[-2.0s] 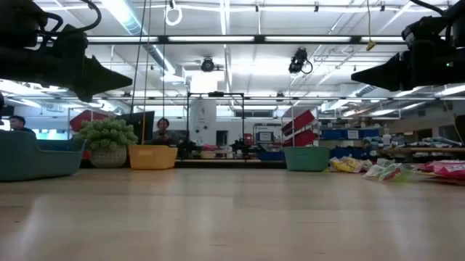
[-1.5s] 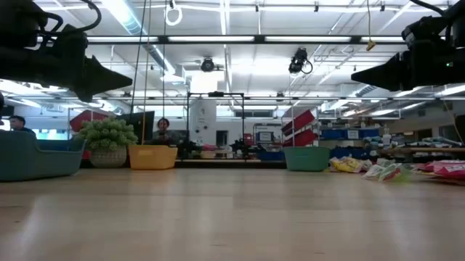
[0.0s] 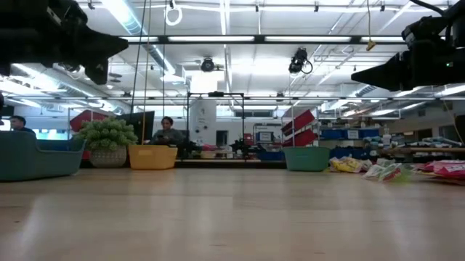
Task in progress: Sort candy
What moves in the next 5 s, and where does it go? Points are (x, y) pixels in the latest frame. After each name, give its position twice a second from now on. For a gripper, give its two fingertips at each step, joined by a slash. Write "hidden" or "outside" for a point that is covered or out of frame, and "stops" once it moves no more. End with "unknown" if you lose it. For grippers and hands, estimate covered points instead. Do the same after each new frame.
yellow candy packet: hidden hidden hidden hidden hidden hidden hidden (6, 110) (70, 108) (112, 164) (118, 178)
yellow Sour Patch candy packet: hidden hidden hidden hidden hidden hidden hidden (1, 109) (57, 103) (93, 166) (99, 182)
robot's left gripper: (128, 43)/(128, 43) (136, 25)/(135, 25) (98, 31)/(98, 30) outside outside outside outside outside (64, 76)/(64, 76) (103, 85)/(97, 83) (103, 131)/(83, 130)

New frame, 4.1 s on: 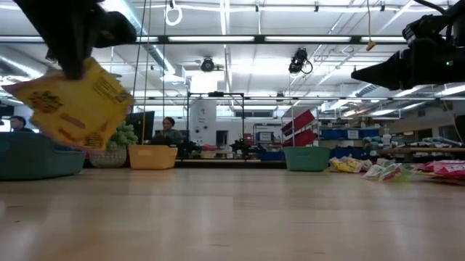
yellow candy packet: (86, 107) (118, 178) (118, 178) (126, 169) (131, 118) (87, 108) (60, 139) hidden hidden hidden hidden
yellow Sour Patch candy packet: (70, 102) (99, 182) (99, 182) (98, 183) (95, 189) stops
robot's left gripper: (79, 78)/(78, 78) (102, 86)/(101, 86) (108, 143)/(85, 143) (102, 181)/(86, 183) (119, 112)/(118, 112) (57, 96)/(57, 96) (32, 143)/(32, 143) (46, 146)/(46, 145) (98, 90)/(95, 86) (46, 131)/(26, 121) (99, 173)/(87, 161)

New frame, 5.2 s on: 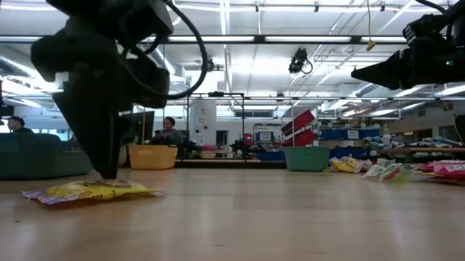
gray-blue plastic basket: (39, 156) (39, 156) (39, 156) (39, 156) (39, 156) (39, 156) (39, 156) (39, 156) (39, 156) (49, 156) (85, 156)
yellow Sour Patch candy packet: (94, 191) (94, 191) (94, 191) (81, 184) (80, 134) (61, 107) (44, 131) hidden hidden hidden hidden
robot's left gripper: (107, 181)/(100, 170) (115, 185)/(111, 170) (121, 195)/(115, 185) (116, 154)/(116, 154) (94, 95)/(94, 95) (75, 82)/(75, 82) (64, 104)/(64, 104) (46, 136)/(46, 136) (59, 129)/(58, 129) (79, 156)/(79, 156) (135, 157)/(135, 157)
robot's right gripper: (353, 75)/(353, 75) (353, 75)/(353, 75) (353, 75)/(353, 75) (353, 75)/(353, 75) (353, 75)/(353, 75) (353, 75)/(353, 75) (353, 75)/(352, 75) (353, 75)/(352, 75) (353, 75)/(353, 75) (353, 63)/(353, 63) (354, 51)/(354, 52)

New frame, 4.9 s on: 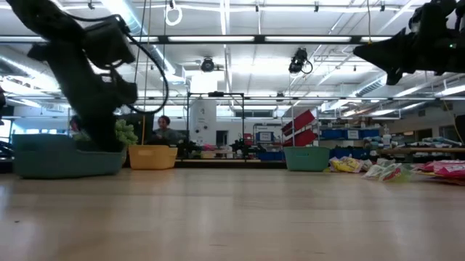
gray-blue plastic basket: (69, 156) (147, 157) (218, 158) (225, 158) stops
yellow candy packet: (348, 165) (348, 165) (348, 165) (348, 165) (348, 165) (348, 164) (349, 163) (324, 162) (282, 159) (241, 156) (225, 155)
robot's left gripper: (120, 157)/(120, 157) (191, 155)/(191, 155) (242, 150)/(242, 150) (229, 121)/(229, 121) (210, 100)/(210, 100) (198, 112)/(198, 112) (195, 114)/(195, 114) (181, 138)/(181, 138) (192, 144)/(192, 144) (198, 142)/(198, 142) (203, 133)/(203, 133)
robot's right gripper: (355, 51)/(355, 51) (348, 48)/(348, 48) (335, 51)/(335, 51) (322, 66)/(322, 66) (342, 120)/(347, 120) (340, 149)/(349, 150) (343, 162)/(345, 162) (336, 129)/(336, 129) (258, 103)/(258, 103) (229, 141)/(230, 141) (235, 120)/(241, 121)

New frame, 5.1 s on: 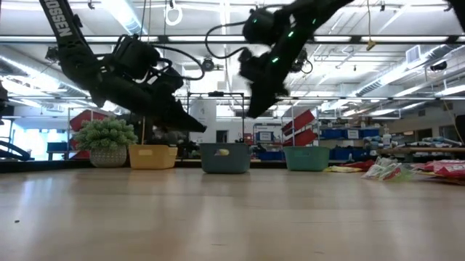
yellow candy packet: (342, 169) (342, 169) (342, 169) (342, 169) (342, 169) (347, 167) (324, 147) (259, 129) (224, 138) (224, 145) (224, 152)
green plastic basket: (307, 159) (307, 159) (306, 159) (293, 158) stops
robot's left gripper: (205, 128)/(205, 128) (205, 98)/(205, 98) (203, 103)/(203, 103) (202, 106)/(202, 106) (202, 107)/(202, 107) (201, 108)/(201, 108) (202, 106)/(202, 106) (199, 98)/(199, 98) (197, 101)/(197, 101) stops
robot's right gripper: (252, 117)/(256, 118) (327, 140)/(328, 140) (328, 155)/(328, 155) (326, 144)/(327, 144) (341, 168)/(345, 165) (351, 172)/(351, 172) (349, 135)/(349, 135) (260, 109)/(260, 109) (236, 145)/(236, 145) (229, 128)/(233, 126) (231, 159)/(231, 159)

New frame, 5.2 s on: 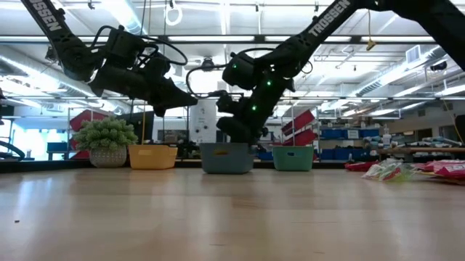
robot's left gripper: (197, 102)/(197, 102) (197, 102)/(197, 102) (201, 94)/(201, 94) (201, 93)/(201, 93) (199, 100)/(199, 100) (198, 104)/(198, 104) (198, 104)/(198, 104) (199, 103)/(199, 103) (198, 105)/(198, 105) (196, 110)/(196, 110) (194, 114)/(194, 114)
robot's right gripper: (227, 159)/(227, 159) (233, 105)/(234, 105) (324, 86)/(324, 86) outside outside outside outside (391, 94)/(391, 94) (456, 95)/(447, 108) outside outside

